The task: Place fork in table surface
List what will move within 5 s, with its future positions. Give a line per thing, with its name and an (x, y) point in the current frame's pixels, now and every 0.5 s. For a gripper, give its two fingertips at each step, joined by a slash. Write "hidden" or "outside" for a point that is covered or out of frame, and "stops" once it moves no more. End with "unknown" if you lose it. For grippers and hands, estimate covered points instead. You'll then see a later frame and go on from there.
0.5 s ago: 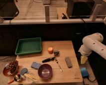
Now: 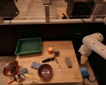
robot's right gripper: (82, 62)/(79, 50) (82, 62)/(79, 50) (82, 62)/(79, 50) (77, 62)/(73, 51) (74, 62)/(69, 51) (71, 62)/(65, 52) (68, 63)/(61, 53) (67, 64)/(58, 55) (67, 64)/(58, 56) (66, 65)/(59, 59) (66, 66)/(59, 60)

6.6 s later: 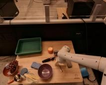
silver metal fork: (58, 65) (59, 65) (59, 65) (60, 64) (60, 64) (60, 64) (60, 64) (61, 63) (63, 62) (62, 63) (60, 65)
robot's right gripper: (64, 64)/(54, 63) (61, 64)/(57, 64) (59, 64)/(59, 64) (60, 63)/(59, 63) (59, 62)/(59, 62) (60, 62)/(59, 62) (60, 62)/(59, 62) (61, 62)/(60, 62) (62, 61)/(62, 61) (62, 62)/(61, 62) (61, 65)/(55, 63)

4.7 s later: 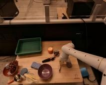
silver metal fork: (61, 64) (59, 65) (58, 65) stops
robot's right gripper: (62, 63)/(59, 63) (62, 65)/(53, 63) (64, 65)/(54, 61) (64, 65)/(54, 60) (65, 64)/(55, 59) stops

